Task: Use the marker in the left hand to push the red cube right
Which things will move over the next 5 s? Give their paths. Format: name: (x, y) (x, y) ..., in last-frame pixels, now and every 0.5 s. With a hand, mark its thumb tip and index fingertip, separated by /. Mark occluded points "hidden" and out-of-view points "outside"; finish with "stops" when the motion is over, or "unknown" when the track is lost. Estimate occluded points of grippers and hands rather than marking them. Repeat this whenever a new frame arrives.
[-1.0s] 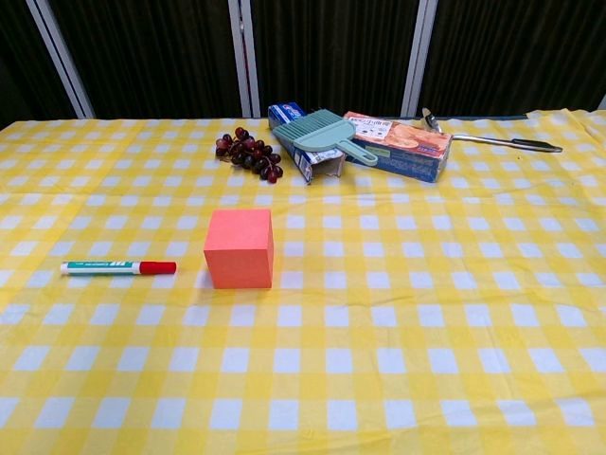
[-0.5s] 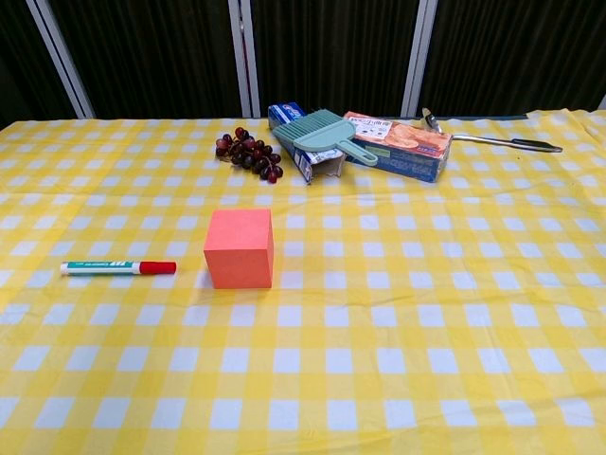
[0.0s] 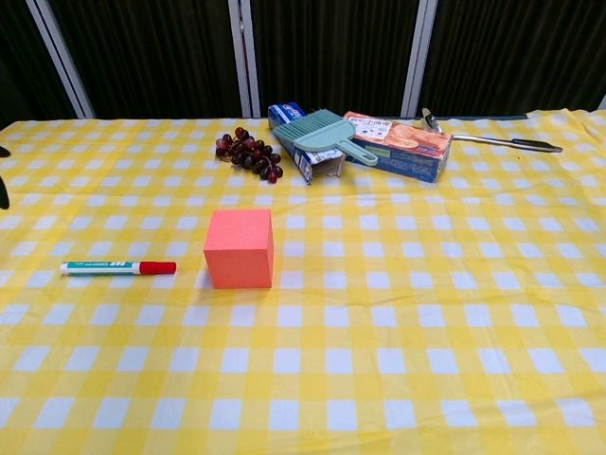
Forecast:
marker with red cap: (118, 268) (118, 268) (118, 268) (120, 265) (133, 260) (159, 254) (206, 253) (257, 249) (298, 251) (328, 261) (357, 264)
red cube: (240, 248) (240, 248) (240, 248) (240, 248) (240, 248) (252, 250) (295, 255) (344, 258) (385, 266) (419, 278) (451, 285)
left robot hand: (0, 245)/(6, 208) (57, 270)/(65, 246) (88, 278)/(94, 256) (107, 275)/(110, 257) (123, 268)/(124, 254) (158, 262)/(159, 248) (204, 261)/(204, 247) (248, 257)/(249, 243) (286, 258)/(287, 244) (314, 268)/(315, 253) (342, 272)/(344, 257)

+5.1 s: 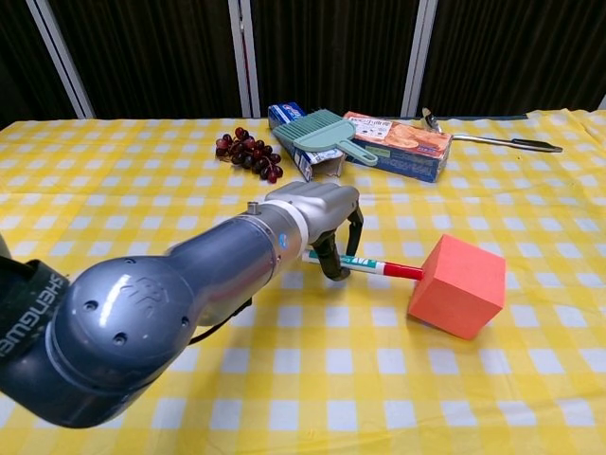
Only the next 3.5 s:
marker with red cap: (363, 264) (400, 271) (427, 278) (424, 282) (402, 288) (391, 295) stops
red cube: (457, 286) (498, 298) (529, 308) (529, 311) (516, 312) stops
left robot hand: (347, 273)/(349, 257) (381, 280)/(383, 263) (405, 287)/(406, 270) (402, 291)/(404, 274) (375, 289)/(382, 263) (352, 286)/(369, 244) (205, 246)/(241, 149) (0, 218)/(5, 137)

